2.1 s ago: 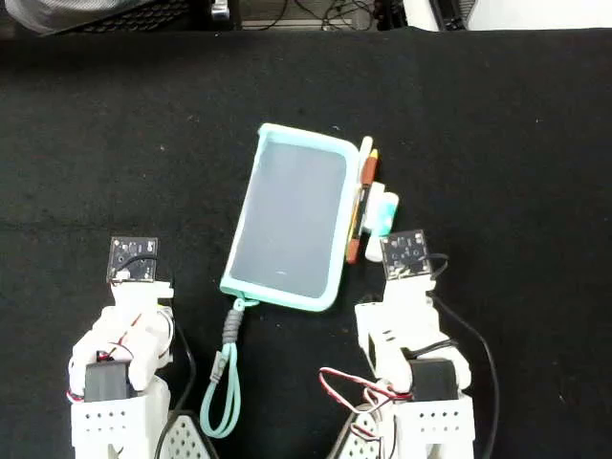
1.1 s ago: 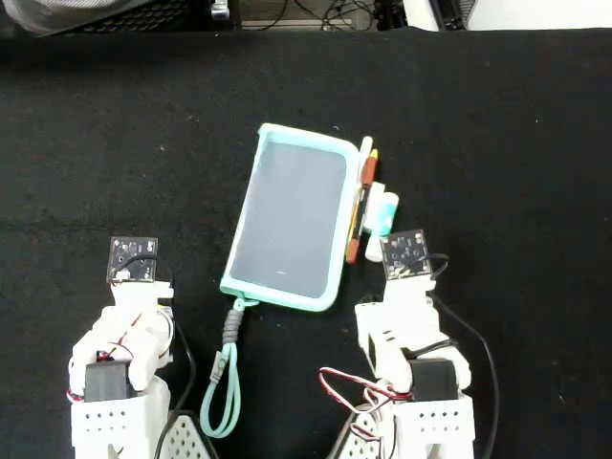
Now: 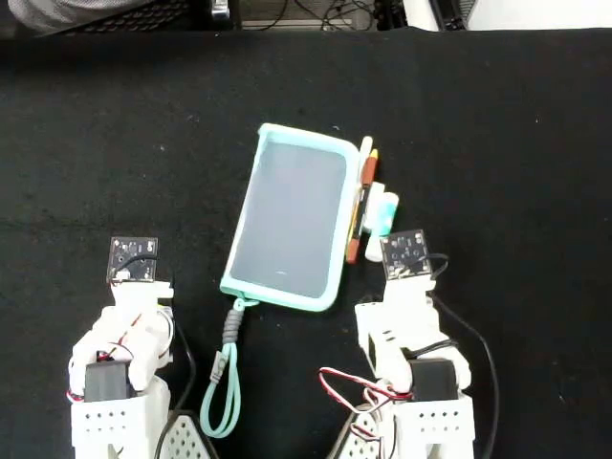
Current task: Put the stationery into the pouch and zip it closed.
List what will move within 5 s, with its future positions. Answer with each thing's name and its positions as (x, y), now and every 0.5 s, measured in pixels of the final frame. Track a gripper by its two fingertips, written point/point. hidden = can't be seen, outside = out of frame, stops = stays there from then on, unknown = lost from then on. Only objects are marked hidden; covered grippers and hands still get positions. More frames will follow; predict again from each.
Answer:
left gripper: (153, 298)/(164, 299) (153, 298)/(164, 299) (153, 298)/(164, 299) (148, 298)/(159, 299) (112, 303)/(123, 300) (103, 304)/(115, 300) stops
right gripper: (367, 296)/(379, 294) (367, 296)/(379, 294) (323, 311)/(333, 306) (297, 318)/(310, 308) (258, 309)/(280, 285) (244, 294)/(270, 268) (240, 299)/(268, 272) (238, 326)/(268, 298) (240, 335)/(271, 308) (271, 329)/(299, 305) (272, 333)/(300, 308)

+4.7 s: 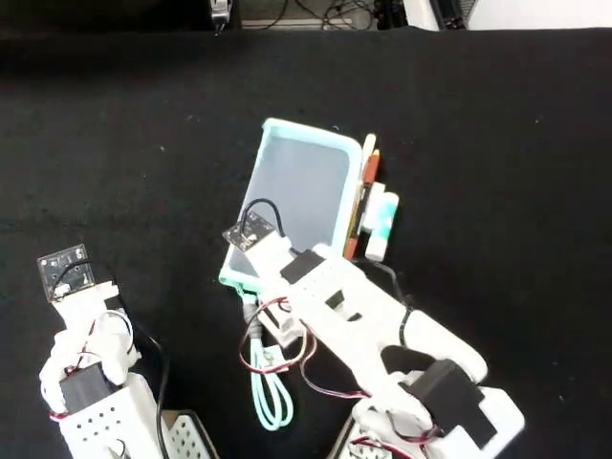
mint green zipper pouch: (293, 210) (292, 208) (292, 207) (293, 212) (293, 216) (293, 215) (291, 212) (294, 211) (299, 210) (303, 207) (304, 205)
left gripper: (103, 304)/(115, 300) (103, 304)/(115, 300) (103, 304)/(115, 300) (103, 304)/(115, 300) (103, 304)/(115, 300) (103, 304)/(115, 300) (103, 304)/(115, 300) (95, 298)/(109, 295) (116, 275)/(143, 273) (167, 252)/(210, 253) (188, 261)/(227, 265)
right gripper: (282, 331)/(310, 308) (266, 335)/(294, 308) (254, 338)/(282, 309) (262, 342)/(285, 316) (269, 346)/(288, 322) (270, 344)/(284, 324) (268, 341)/(279, 326) (267, 324)/(276, 311) (262, 306)/(272, 294) (258, 300)/(268, 289) (261, 295)/(271, 284)

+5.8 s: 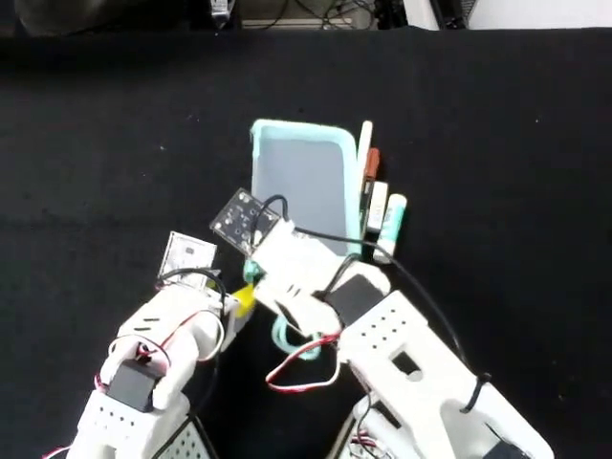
mint green zipper pouch: (305, 202) (300, 202) (299, 199) (292, 201) (291, 200) (290, 204) (290, 203) (289, 201) (280, 205) (253, 212) (216, 221)
left gripper: (222, 275)/(254, 284) (199, 263)/(234, 267) (203, 263)/(237, 267) (203, 267)/(234, 273) (208, 271)/(231, 276) (224, 279)/(231, 282) (209, 269)/(233, 274) (198, 259)/(230, 264) (195, 254)/(212, 257) (167, 244)/(176, 246) (126, 230)/(135, 231)
right gripper: (267, 287)/(276, 276) (257, 294)/(267, 283) (256, 291)/(266, 279) (242, 295)/(251, 284) (242, 295)/(251, 284) (242, 295)/(251, 284) (244, 291)/(254, 281) (248, 291)/(258, 281) (249, 294)/(259, 283) (258, 279)/(268, 268) (274, 252)/(284, 242)

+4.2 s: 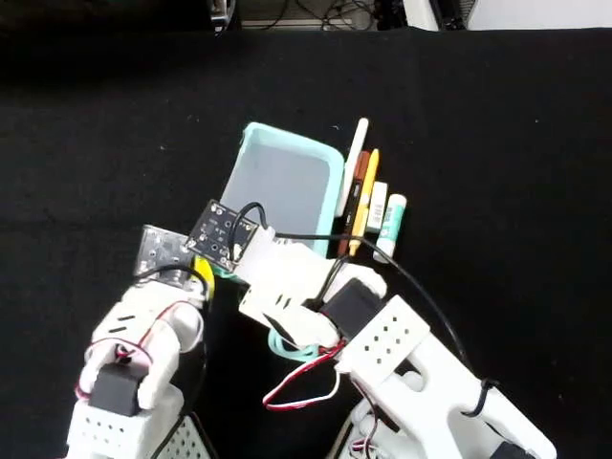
mint green zipper pouch: (274, 208) (238, 216) (201, 224) (209, 231) (216, 238) (229, 248) (237, 248) (224, 232) (214, 226) stops
left gripper: (192, 252)/(201, 254) (151, 238)/(160, 240) (110, 224)/(118, 225) (135, 216)/(145, 216) (153, 221)/(165, 222) (158, 231)/(169, 232) (167, 219)/(177, 220) (149, 190)/(159, 191) (135, 184)/(144, 184) stops
right gripper: (249, 295)/(258, 284) (265, 268)/(274, 258) (281, 242)/(290, 232) (287, 237)/(296, 227) (289, 239)/(298, 229) (299, 254)/(312, 241) (328, 269)/(350, 251) (364, 248)/(394, 235) (389, 203)/(421, 199) (387, 199)/(415, 196) (384, 199)/(410, 196)

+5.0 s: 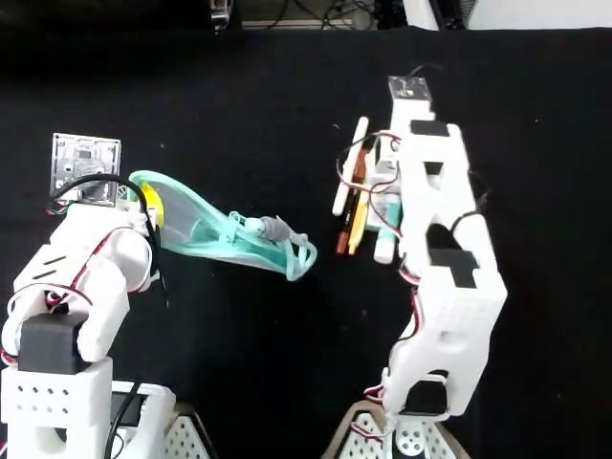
mint green zipper pouch: (214, 226) (214, 226) (214, 226) (214, 226) (214, 226) (214, 226) (214, 226) (217, 224) (221, 222) (235, 229) (236, 229)
green and white glue stick: (389, 229) (397, 240) (392, 252) (408, 237) (415, 239) (421, 233) (427, 228) (346, 223) (243, 219) (224, 219) (239, 230)
left gripper: (135, 184)/(144, 184) (135, 184)/(144, 184) (135, 184)/(144, 184) (135, 184)/(144, 184) (135, 184)/(144, 184) (135, 184)/(144, 184) (135, 184)/(144, 184) (141, 179)/(150, 180) (148, 174)/(158, 175) (173, 173)/(183, 175) (173, 173)/(183, 175)
right gripper: (384, 199)/(410, 196) (389, 214)/(414, 214) (384, 222)/(411, 223) (396, 219)/(423, 209) (400, 224)/(425, 216) (406, 217)/(431, 210) (413, 211)/(437, 204) (326, 213)/(350, 195) (216, 218)/(240, 185) (197, 219)/(220, 188) (212, 234)/(239, 193)

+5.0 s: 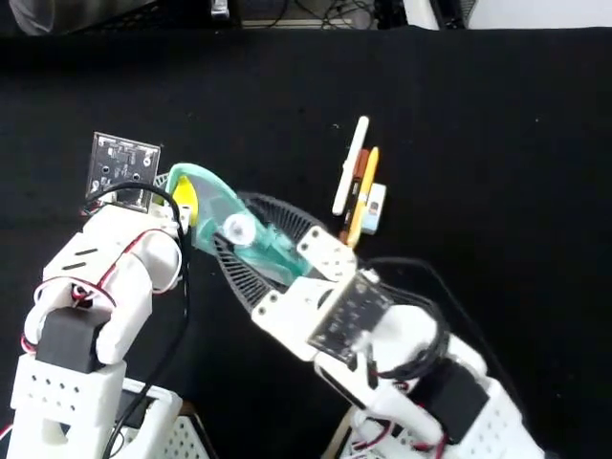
green and white glue stick: (239, 230) (237, 237) (236, 243) stops
blue and white eraser: (372, 209) (372, 209) (372, 209) (368, 208) (381, 209) (393, 210) (404, 235) (405, 236) (408, 234) (417, 215) (347, 196)
right gripper: (212, 234)/(239, 193) (307, 207)/(340, 185) (391, 192)/(427, 187) (376, 203)/(406, 202) (378, 202)/(406, 203) (381, 202)/(406, 205) (390, 221)/(416, 218) (390, 228)/(411, 219) (394, 223)/(414, 215) (403, 202)/(423, 195) (322, 186)/(347, 169)

